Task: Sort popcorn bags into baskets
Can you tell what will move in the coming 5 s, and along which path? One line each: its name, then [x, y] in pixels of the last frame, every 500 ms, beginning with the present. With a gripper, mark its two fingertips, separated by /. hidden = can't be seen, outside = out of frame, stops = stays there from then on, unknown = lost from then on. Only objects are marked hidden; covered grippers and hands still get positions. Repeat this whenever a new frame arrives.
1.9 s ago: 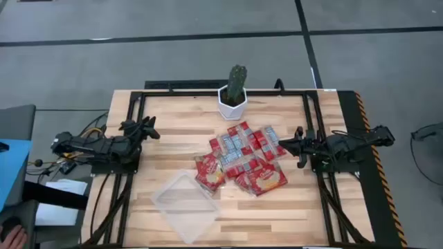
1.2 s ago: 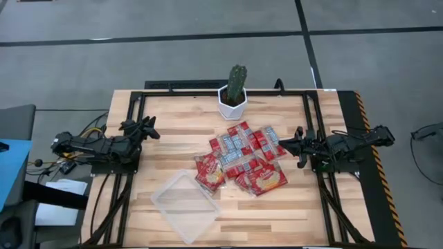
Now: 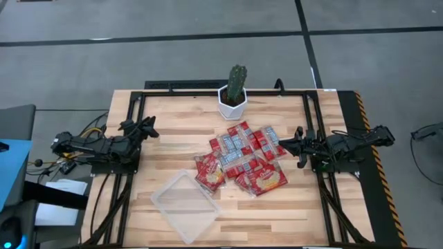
red popcorn bag: [270, 143] [270, 143] [270, 143] [270, 143] [270, 143] [270, 143] [270, 143] [269, 144] [266, 145] [256, 138] [226, 159]
robot's left gripper: [150, 115]/[154, 116] [153, 117]/[157, 117] [170, 132]/[169, 132] [158, 119]/[153, 121] [175, 122]/[170, 128] [181, 129]/[175, 135] [181, 128]/[176, 133] [182, 126]/[179, 130] [183, 129]/[182, 131] [189, 135]/[191, 137] [180, 127]/[178, 129]
robot's right gripper: [278, 143]/[278, 141] [279, 141]/[279, 139] [286, 133]/[286, 132] [288, 135]/[291, 129] [285, 139]/[294, 135] [279, 138]/[288, 132] [274, 144]/[282, 140] [275, 148]/[278, 146] [273, 146]/[273, 145] [263, 137]/[263, 137] [231, 160]/[232, 160]

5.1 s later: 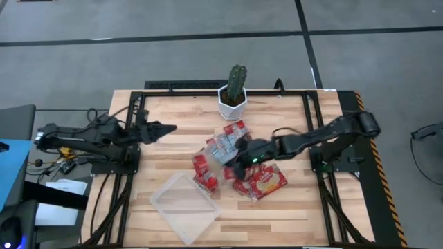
red popcorn bag: [220, 163] [190, 198] [195, 213] [193, 212] stops
red popcorn bag: [236, 163] [236, 163] [236, 163] [236, 163] [236, 163] [236, 163] [235, 163] [239, 165] [240, 166] [221, 165] [196, 179]
robot's left gripper: [177, 125]/[173, 127] [166, 125]/[158, 127] [166, 125]/[159, 128] [168, 126]/[162, 128] [169, 126]/[167, 128] [170, 129]/[167, 132] stops
robot's right gripper: [224, 166]/[224, 166] [201, 194]/[201, 194] [200, 206]/[200, 205] [204, 209]/[199, 202] [229, 164]/[228, 153] [242, 163]/[241, 153] [233, 163]/[229, 151] [237, 166]/[233, 158] [236, 163]/[236, 162] [220, 157]/[220, 157] [193, 170]/[193, 170]

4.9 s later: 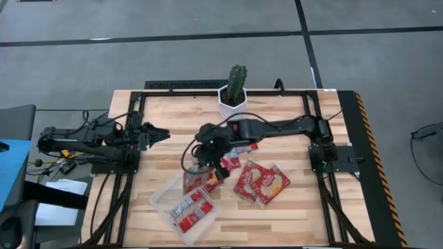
red popcorn bag: [199, 177] [187, 187] [183, 193] [178, 195] stops
red popcorn bag: [270, 185] [270, 185] [270, 185] [270, 185] [270, 185] [270, 185] [270, 185] [270, 185] [265, 174] [263, 168] [263, 169]
robot's left gripper: [170, 131]/[170, 135] [164, 123]/[161, 127] [162, 123]/[159, 127] [162, 123]/[159, 127] [162, 126]/[162, 131] [162, 128]/[162, 132] [161, 125]/[162, 127] [161, 123]/[162, 125] stops
robot's right gripper: [198, 168]/[197, 168] [184, 178]/[184, 178] [180, 185]/[180, 184] [182, 187]/[180, 184] [192, 181]/[189, 171] [249, 174]/[251, 165] [281, 189]/[292, 186] [274, 190]/[286, 190] [265, 174]/[277, 175] [259, 167]/[271, 165] [263, 167]/[274, 164]

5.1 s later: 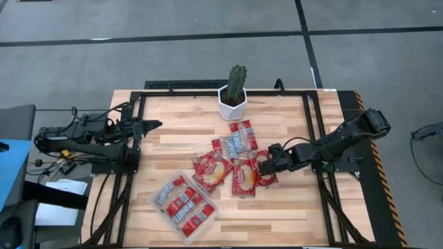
red popcorn bag: [263, 169] [260, 168] [255, 169] [231, 162] [204, 170] [187, 199] [189, 210] [192, 216] stops
red popcorn bag: [244, 177] [243, 178] [241, 180] [233, 181] stops
robot's right gripper: [262, 168]/[273, 165] [262, 170]/[268, 168] [262, 169]/[262, 169] [239, 159]/[239, 158] [208, 169]/[208, 169] [188, 191]/[187, 190] [194, 202]/[193, 201] [199, 210]/[195, 206] [206, 185]/[203, 174] [237, 160]/[241, 151] [226, 161]/[232, 155]

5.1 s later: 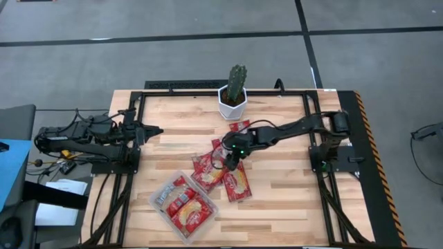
red popcorn bag: [210, 172] [208, 173] [206, 174] [198, 171] [190, 169] [179, 178] [178, 191] [175, 196] stops
robot's right gripper: [226, 163]/[231, 156] [219, 170]/[222, 164] [219, 166]/[219, 165] [211, 157]/[211, 157] [200, 158]/[200, 158] [189, 179]/[189, 179] [177, 200]/[177, 200] [178, 199]/[178, 198] [181, 195]/[182, 189] [190, 190]/[191, 183] [196, 178]/[197, 176]

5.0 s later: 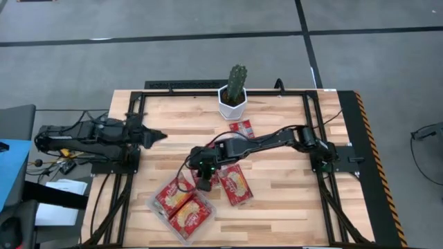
red popcorn bag: [235, 185] [235, 185] [235, 185] [235, 185] [235, 185] [234, 186] [233, 186] [231, 187] [226, 180] stops
robot's left gripper: [163, 133]/[168, 136] [187, 157]/[188, 158] [189, 174]/[189, 174] [182, 180]/[182, 180] [186, 178]/[186, 179] [183, 164]/[182, 172] [182, 163]/[183, 171] [181, 161]/[183, 168] [181, 160]/[183, 167] [186, 147]/[191, 153] [204, 156]/[209, 163]
robot's right gripper: [196, 178]/[197, 176] [224, 159]/[225, 158] [234, 160]/[235, 159] [232, 162]/[232, 161] [243, 175]/[250, 166] [245, 189]/[254, 181] [237, 192]/[246, 185] [241, 186]/[242, 185] [237, 176]/[237, 176] [235, 174]/[237, 172] [243, 196]/[251, 192]

